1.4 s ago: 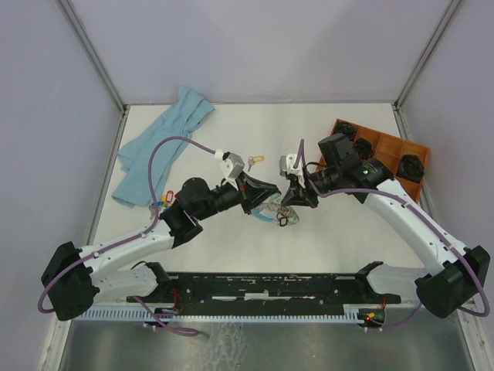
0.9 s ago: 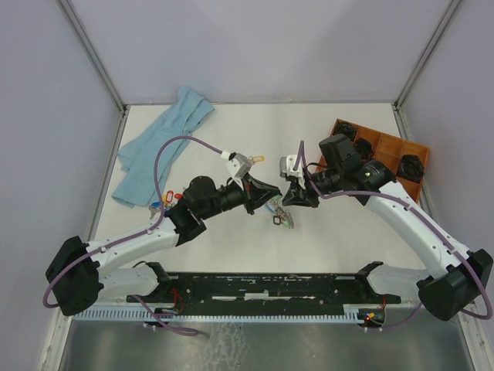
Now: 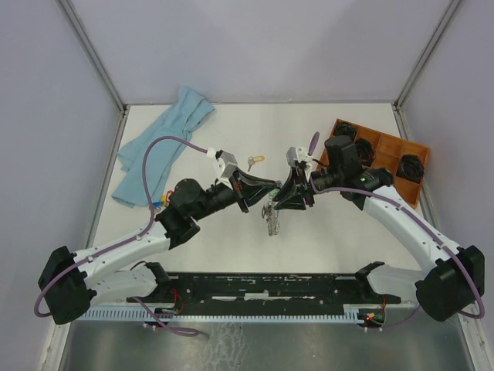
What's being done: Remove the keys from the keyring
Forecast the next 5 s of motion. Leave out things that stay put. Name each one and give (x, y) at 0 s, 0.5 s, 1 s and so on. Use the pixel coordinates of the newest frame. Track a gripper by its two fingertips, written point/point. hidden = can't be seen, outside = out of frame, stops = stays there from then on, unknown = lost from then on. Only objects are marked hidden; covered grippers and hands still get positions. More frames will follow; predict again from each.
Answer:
robot's right gripper: (274, 207)/(273, 200) (273, 202)/(273, 201) (278, 202)/(278, 202) (280, 208)/(280, 207) (283, 208)/(282, 198) (278, 209)/(277, 199) (277, 206)/(275, 198) (281, 207)/(280, 199) (285, 210)/(283, 201) (284, 208)/(282, 200) (279, 203)/(278, 195)

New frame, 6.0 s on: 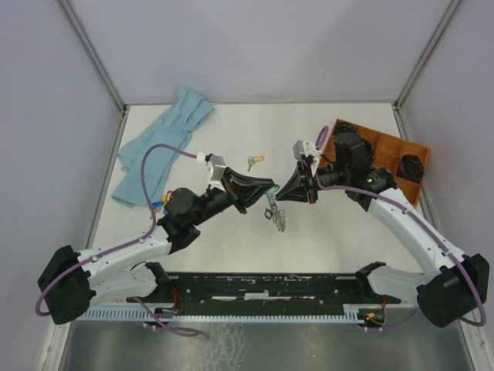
robot's left gripper: (274, 181)/(274, 181) (276, 183)/(276, 183) (281, 187)/(281, 187) (279, 190)/(279, 190) (280, 192)/(280, 192) (280, 190)/(280, 190) stops
robot's right gripper: (276, 197)/(276, 197) (279, 200)/(279, 200) (283, 208)/(282, 202) (286, 210)/(284, 194) (277, 202)/(276, 192) (275, 199)/(274, 192) stops

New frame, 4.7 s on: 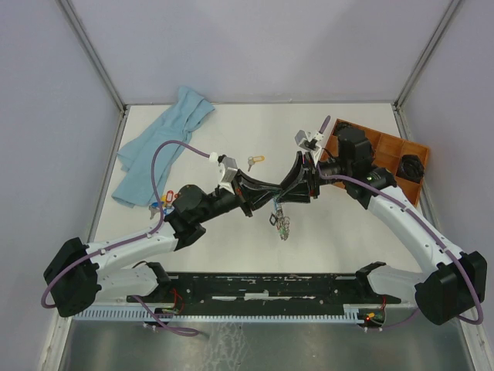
robot's left gripper: (282, 188)/(282, 188) (282, 186)/(282, 186) (281, 184)/(281, 184) (277, 183)/(279, 189) (257, 192)/(264, 209) (263, 203)/(269, 223) (276, 200)/(279, 220) (283, 209)/(283, 214) (284, 210)/(284, 214) stops
robot's right gripper: (277, 198)/(275, 191) (276, 195)/(275, 191) (275, 192)/(275, 192) (276, 195)/(276, 195) (279, 202)/(279, 202) (280, 205)/(280, 205) stops

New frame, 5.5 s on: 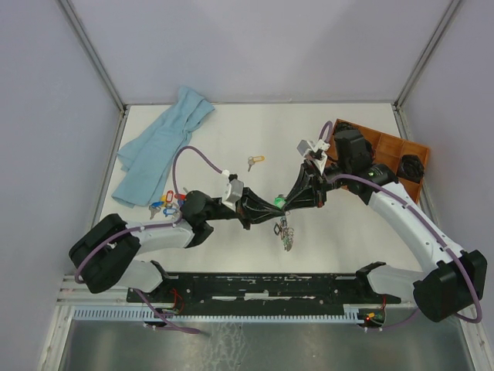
large keyring with blue handle and tagged keys: (285, 224) (279, 223) (279, 221) (278, 222) (277, 220) (281, 220) (286, 224) (288, 225) (292, 221) (295, 216) (299, 217)
robot's left gripper: (285, 212)/(285, 212) (280, 209)/(280, 209) (281, 207)/(281, 207) (278, 205)/(278, 205) (277, 203)/(277, 203) (277, 204)/(277, 204) (269, 205)/(273, 215) (273, 212)/(278, 230) (283, 202)/(284, 218) (292, 196)/(289, 208) (294, 201)/(292, 209)
robot's right gripper: (281, 206)/(281, 206) (285, 209)/(285, 209) (286, 211)/(286, 211) (285, 210)/(285, 210) (283, 206)/(283, 206) (283, 204)/(283, 204) (286, 207)/(286, 207) (291, 214)/(291, 214) (292, 215)/(292, 215) (293, 202)/(293, 202) (294, 205)/(294, 205)

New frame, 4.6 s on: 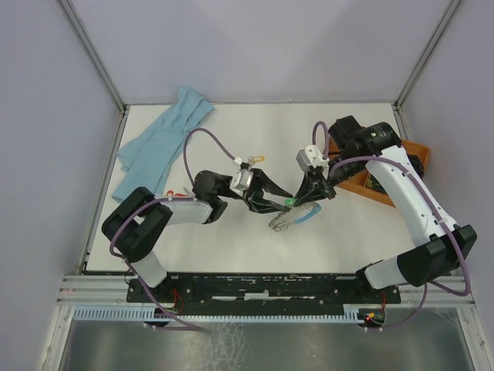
large keyring with blue handle and tagged keys: (296, 215) (299, 218) (297, 215) (294, 212) (291, 210) (290, 204) (289, 199) (287, 194) (290, 193) (293, 195) (293, 200)
robot's left gripper: (293, 197)/(290, 208) (295, 203)/(292, 211) (296, 209)/(295, 211) (296, 209)/(296, 209) (296, 199)/(296, 199) (295, 187)/(295, 187) (290, 179)/(290, 179) (289, 175)/(289, 175) (291, 174)/(291, 174) (292, 175)/(295, 179) (271, 180)/(278, 198)
robot's right gripper: (293, 203)/(293, 203) (293, 205)/(293, 205) (292, 206)/(292, 206) (292, 206)/(292, 206) (296, 198)/(296, 198) (295, 189)/(295, 189) (291, 181)/(291, 181) (291, 174)/(291, 174) (292, 170)/(292, 170) (294, 174)/(294, 174) (294, 181)/(294, 181)

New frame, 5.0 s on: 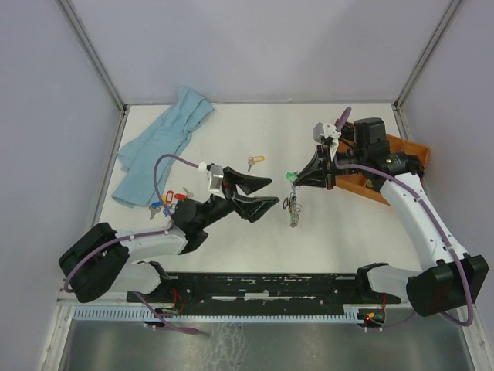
large keyring with blue handle and tagged keys: (293, 200) (292, 206) (291, 210) (290, 211) (289, 210) (289, 210) (289, 210) (283, 209) (279, 212) (283, 213) (283, 215)
robot's left gripper: (272, 180)/(278, 197) (278, 179)/(282, 199) (292, 183)/(294, 192) (293, 185)/(294, 189) (292, 183)/(293, 188) (293, 185)/(293, 185) (289, 183)/(289, 183) (285, 184)/(285, 184) (283, 188)/(283, 188) stops
robot's right gripper: (294, 181)/(294, 181) (293, 189)/(293, 189) (289, 193)/(289, 193) (289, 193)/(289, 193) (288, 193)/(288, 193) (288, 193)/(288, 193) (288, 195)/(287, 188) (290, 199)/(287, 186) (291, 208)/(288, 195) (289, 210)/(286, 200) (288, 209)/(286, 201)

